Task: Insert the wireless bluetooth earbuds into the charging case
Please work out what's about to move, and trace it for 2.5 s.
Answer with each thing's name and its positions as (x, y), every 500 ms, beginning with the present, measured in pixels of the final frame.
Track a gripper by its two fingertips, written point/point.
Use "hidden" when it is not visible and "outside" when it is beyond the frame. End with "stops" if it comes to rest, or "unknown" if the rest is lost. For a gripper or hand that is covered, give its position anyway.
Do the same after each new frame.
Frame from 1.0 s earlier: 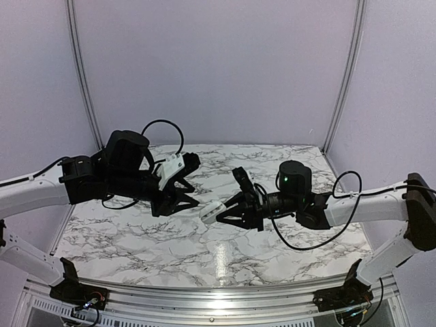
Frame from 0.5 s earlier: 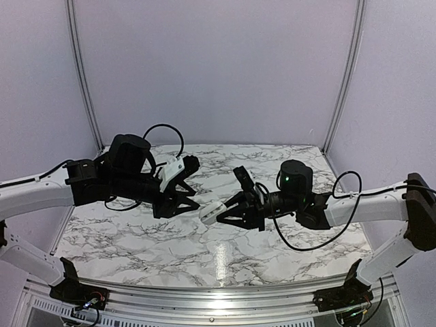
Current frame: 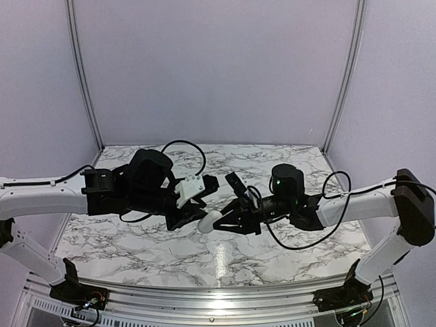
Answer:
white earbud charging case: (210, 221) (222, 202) stops
robot's left gripper: (205, 207)/(207, 217) (171, 170)/(193, 192) (158, 160)/(185, 171) (155, 161)/(183, 170) (142, 155)/(170, 159) (116, 164)/(139, 159)
robot's right gripper: (215, 224)/(213, 219) (230, 197)/(231, 195) (227, 203)/(231, 203) (227, 203)/(235, 202) (227, 179)/(243, 174) (257, 160)/(279, 156)

